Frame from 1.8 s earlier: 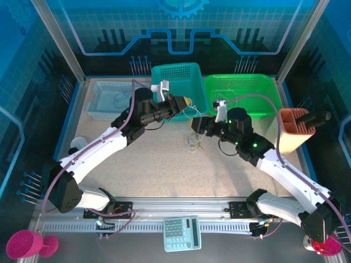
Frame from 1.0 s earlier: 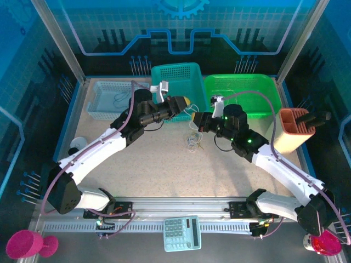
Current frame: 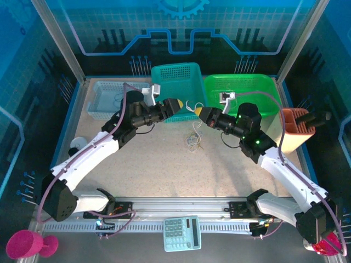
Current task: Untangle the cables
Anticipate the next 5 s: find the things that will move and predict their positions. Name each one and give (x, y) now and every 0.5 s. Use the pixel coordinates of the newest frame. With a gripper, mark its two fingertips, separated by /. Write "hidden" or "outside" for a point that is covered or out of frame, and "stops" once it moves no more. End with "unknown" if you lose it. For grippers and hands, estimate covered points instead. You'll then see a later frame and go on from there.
white cable: (195, 116) (195, 116) (194, 116) (191, 115) (188, 110) (189, 110) (189, 108) (189, 107) (190, 106) (191, 106) (191, 100)
robot's left gripper: (176, 108)/(182, 104) (184, 107)/(189, 104) (189, 104)/(190, 103) (183, 97)/(183, 97) (181, 90)/(181, 90) (181, 89)/(182, 89) (178, 67)/(178, 67) (185, 65)/(185, 65) (186, 65)/(186, 65) (188, 67)/(188, 67) (188, 68)/(190, 68)
robot's right gripper: (196, 110)/(197, 111) (195, 110)/(195, 110) (195, 111)/(195, 112) (199, 111)/(204, 114) (193, 115)/(204, 112) (187, 115)/(188, 114) (193, 125)/(193, 125) (193, 127)/(203, 124) (199, 114)/(211, 107) (184, 95)/(197, 85) (184, 82)/(185, 81)

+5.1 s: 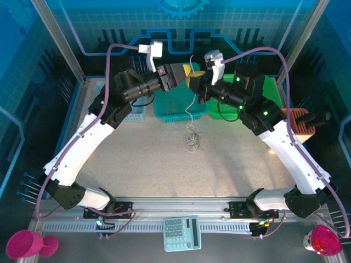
white cable: (191, 99) (199, 90) (206, 82) (207, 81) (215, 81) (218, 85) (212, 91) (204, 96) (196, 100) (188, 105) (182, 110)
white cable: (193, 142) (193, 142) (193, 142) (193, 142) (193, 142) (180, 144) (161, 148) (156, 146) (151, 145) (149, 143) (156, 141)
blue cable: (192, 140) (192, 140) (192, 140) (192, 140) (192, 140) (178, 144) (159, 148) (153, 147) (147, 147) (144, 146) (152, 144)
yellow cable: (195, 142) (195, 142) (195, 142) (195, 142) (195, 142) (183, 146) (164, 150) (157, 148) (150, 147) (146, 146) (160, 147)
robot's left gripper: (185, 68)/(190, 68) (162, 84)/(173, 83) (171, 111)/(183, 115) (188, 124)/(199, 132) (199, 127)/(199, 127) (189, 114)/(189, 114) (168, 123)/(168, 123) (153, 130)/(153, 130) (137, 119)/(137, 119) (155, 106)/(156, 106) (170, 110)/(170, 110)
robot's right gripper: (187, 77)/(187, 77) (203, 53)/(203, 52) (209, 44)/(210, 43) (209, 43)/(210, 43) (212, 44)/(213, 43) (255, 45)/(255, 45) (256, 51)/(257, 51) (253, 54)/(253, 54) (254, 61)/(254, 61) (219, 82)/(219, 82) (184, 106)/(185, 106)

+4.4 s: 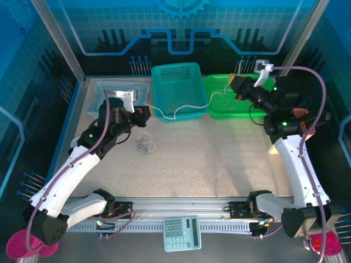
white cable: (189, 104) (183, 109) (176, 115) (170, 121) (172, 122) (174, 123) (176, 117) (163, 129) (163, 125) (163, 123) (174, 109)
white cable: (148, 144) (154, 142) (161, 140) (168, 138) (169, 136) (169, 135) (179, 131) (163, 140) (166, 139) (165, 136) (164, 136)
blue cable: (142, 147) (150, 145) (158, 142) (166, 140) (169, 139) (166, 138) (180, 138) (162, 145) (169, 146) (166, 142) (165, 143)
yellow cable: (144, 146) (157, 147) (171, 148) (184, 148) (184, 150) (184, 150) (184, 150) (182, 150) stops
robot's left gripper: (149, 108)/(150, 108) (169, 109)/(169, 109) (169, 105)/(170, 105) (171, 105)/(171, 105) (174, 102)/(174, 102) (177, 101)/(177, 101) (161, 103)/(172, 101) (159, 117)/(164, 117) (163, 110)/(163, 110) (163, 105)/(163, 105) (161, 107)/(161, 107)
robot's right gripper: (230, 76)/(231, 76) (191, 100)/(191, 100) (177, 119)/(177, 119) (175, 121)/(176, 120) (167, 123)/(172, 118) (167, 120)/(167, 119) (182, 110)/(182, 110) (183, 109)/(185, 108) (165, 132)/(173, 123) (163, 137)/(170, 132) (182, 110)/(182, 110)

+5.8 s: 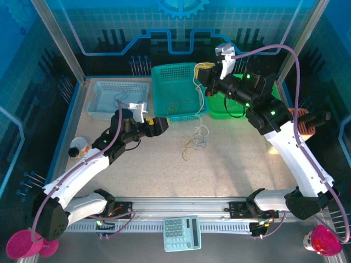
white cable: (199, 96) (196, 96) (195, 94) (202, 87) (234, 61) (231, 73) (236, 91) (236, 100) stops
white cable: (201, 134) (195, 133) (190, 136) (191, 134) (186, 135) (181, 133) (178, 132) (179, 130) (181, 122) stops
blue cable: (200, 142) (192, 139) (188, 140) (190, 140) (186, 143) (183, 141) (182, 142) (183, 141) (185, 134) stops
robot's left gripper: (156, 121)/(168, 120) (169, 129)/(181, 133) (178, 132)/(189, 138) (186, 136)/(186, 136) (183, 139)/(183, 139) (179, 135)/(179, 135) (177, 135)/(177, 135) (177, 135)/(177, 135) (179, 126)/(180, 126) stops
robot's right gripper: (196, 67)/(196, 67) (196, 65)/(196, 65) (194, 65)/(195, 65) (198, 62)/(199, 62) (246, 25)/(247, 25) (236, 49)/(237, 49) (230, 64)/(241, 69) (212, 81)/(225, 84) (196, 138)/(208, 136) (192, 132)/(202, 130) (181, 136)/(188, 135)

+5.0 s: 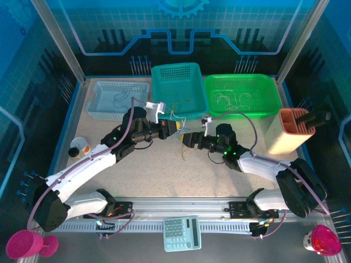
white cable: (179, 121) (178, 120) (177, 119) (172, 101) (172, 95) (174, 100) (176, 101) (179, 101) (179, 104) (177, 98) (180, 94)
blue cable: (184, 133) (182, 134) (183, 135) (184, 152) (191, 155) stops
robot's left gripper: (179, 124)/(179, 124) (179, 123)/(179, 123) (178, 118)/(179, 118) (172, 96)/(172, 96) (173, 96)/(173, 96) (175, 97)/(176, 97) (177, 97)/(177, 97) (177, 92)/(177, 92) (181, 84)/(181, 84) (179, 76)/(179, 76) (180, 72)/(180, 72)
robot's right gripper: (181, 136)/(188, 135) (181, 133)/(182, 133) (185, 137)/(185, 137) (193, 147)/(193, 147) (187, 138)/(197, 137) (185, 125)/(196, 118) (175, 106)/(186, 99) (182, 108)/(182, 108) (177, 123)/(178, 122) (175, 127)/(176, 127) (181, 124)/(181, 124)

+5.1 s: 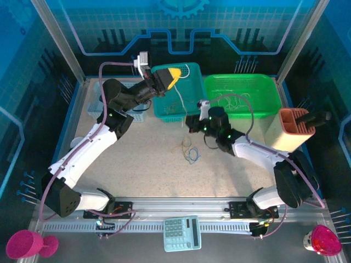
white cable: (181, 93) (206, 86) (224, 85) (225, 95) (223, 100) stops
yellow cable: (184, 145) (184, 145) (184, 145) (184, 145) (184, 145) (184, 145) (184, 145) (184, 145) (184, 145) (184, 145) (183, 122)
robot's left gripper: (180, 71)/(180, 71) (178, 95)/(178, 93) (174, 108)/(176, 104) (171, 111)/(174, 108) (170, 113)/(174, 110) (162, 120)/(172, 114) (150, 131)/(163, 124) (147, 134)/(161, 126) (147, 134)/(161, 127) (147, 134)/(161, 126) (151, 129)/(164, 125)
robot's right gripper: (186, 117)/(186, 117) (227, 75)/(227, 75) (235, 74)/(235, 74) (235, 85)/(235, 85) (229, 87)/(242, 90) (204, 108)/(218, 109) (185, 139)/(195, 137) (180, 142)/(188, 140) (181, 142)/(186, 141) (183, 142)/(183, 142) (185, 113)/(185, 113)

